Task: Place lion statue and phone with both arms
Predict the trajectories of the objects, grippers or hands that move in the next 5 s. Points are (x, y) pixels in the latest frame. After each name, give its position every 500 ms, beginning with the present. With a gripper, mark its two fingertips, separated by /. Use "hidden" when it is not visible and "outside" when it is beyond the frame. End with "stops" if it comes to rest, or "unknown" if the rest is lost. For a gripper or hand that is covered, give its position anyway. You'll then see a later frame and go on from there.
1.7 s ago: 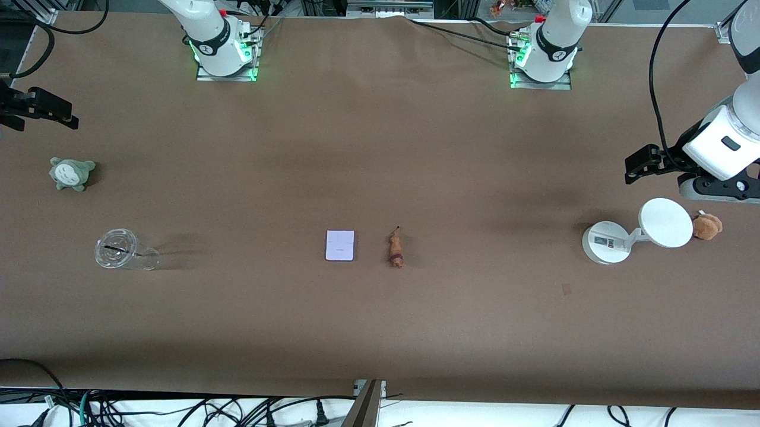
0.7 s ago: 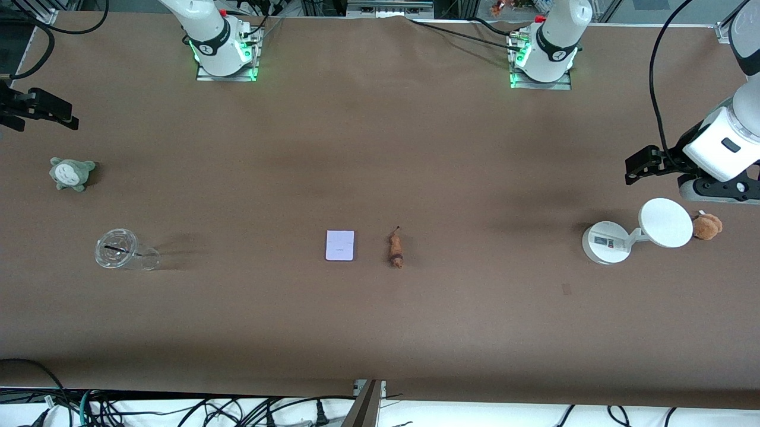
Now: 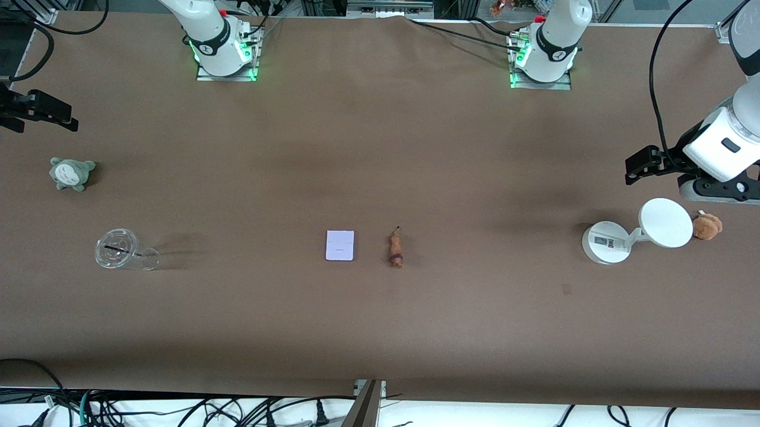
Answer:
robot's left gripper: (629, 180)/(677, 183) (629, 180)/(677, 183) (624, 179)/(672, 183) (620, 179)/(669, 183) (595, 190)/(640, 195) (583, 200)/(625, 205) (501, 214)/(537, 215) (425, 225)/(459, 220) (389, 246)/(420, 237) (385, 254)/(415, 245) (382, 251)/(410, 244)

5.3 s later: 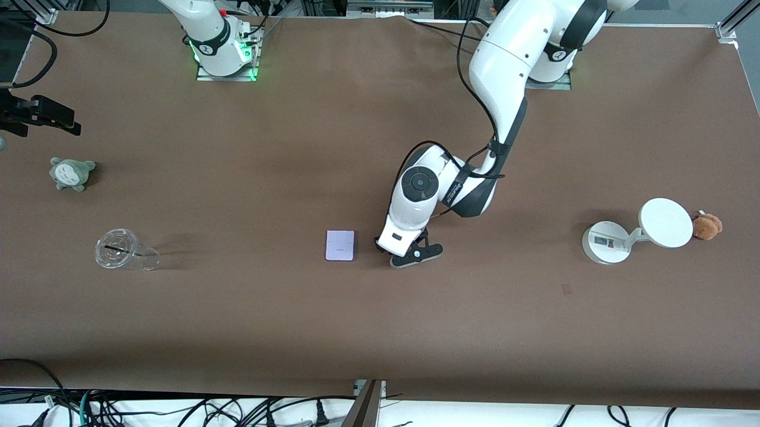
brown lion statue: hidden hidden hidden (513, 262) (553, 257) (570, 258) (568, 257) (562, 255) (555, 253) stops
lavender folded phone: (340, 246) (340, 246) (340, 246) (340, 246) (340, 246) (340, 246) (340, 246) (340, 246) (340, 246) (334, 246) (321, 247)
robot's left gripper: (388, 251)/(403, 247) (396, 260)/(407, 258) (443, 272)/(455, 271) (509, 254)/(521, 254) (540, 252)/(552, 252) (566, 254)/(578, 255) (561, 254)/(574, 255) (552, 253)/(564, 254) (548, 252)/(559, 253) (545, 252)/(560, 253) (539, 248)/(570, 250)
robot's right gripper: (28, 132)/(77, 131) (27, 132)/(76, 131) (52, 136)/(100, 134) (116, 163)/(161, 160) (176, 194)/(218, 192) (245, 215)/(283, 215) (301, 233)/(336, 232) (318, 241)/(351, 239) (325, 246)/(356, 243) stops

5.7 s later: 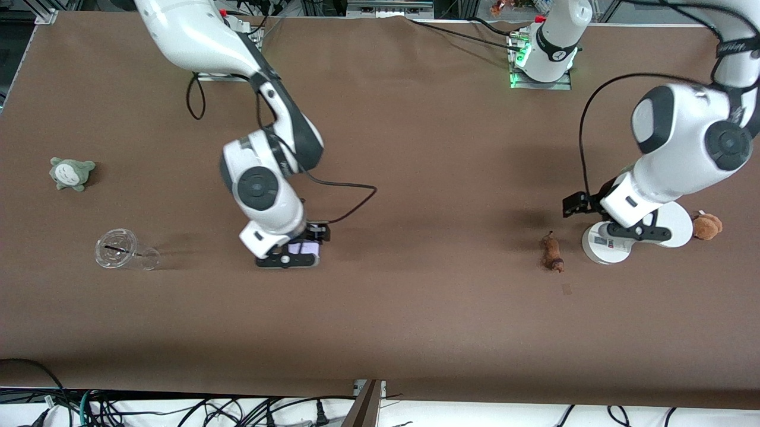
lavender folded phone: (304, 249) (263, 248) (225, 248) (209, 259) (199, 266) (194, 268) stops
robot's left gripper: (564, 214)/(601, 218) (619, 174)/(663, 174) (651, 159)/(698, 157) (637, 150)/(686, 151) (630, 148)/(681, 149) (638, 143)/(690, 143) (644, 143)/(695, 139) (657, 145)/(707, 139) (659, 154)/(708, 148) (658, 168)/(707, 161) (668, 169)/(718, 162)
robot's right gripper: (290, 243)/(320, 242) (226, 234)/(256, 230) (209, 250)/(237, 246) (194, 262)/(221, 257) (185, 269)/(212, 264) (186, 271)/(212, 266) (177, 271)/(203, 266) (172, 273)/(202, 267) (146, 253)/(179, 245) (88, 194)/(129, 184) (63, 135)/(108, 128)

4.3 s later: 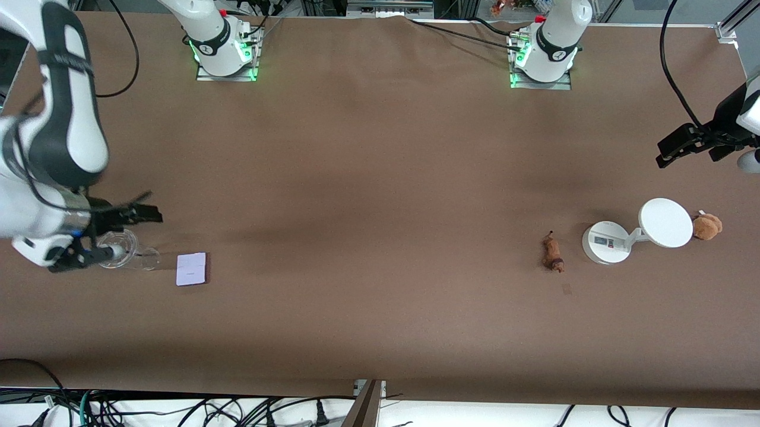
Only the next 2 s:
robot's right gripper: (122, 226)/(157, 217) (67, 153)/(111, 144) (68, 129)/(113, 121) (68, 121)/(113, 114) (57, 110)/(105, 104)

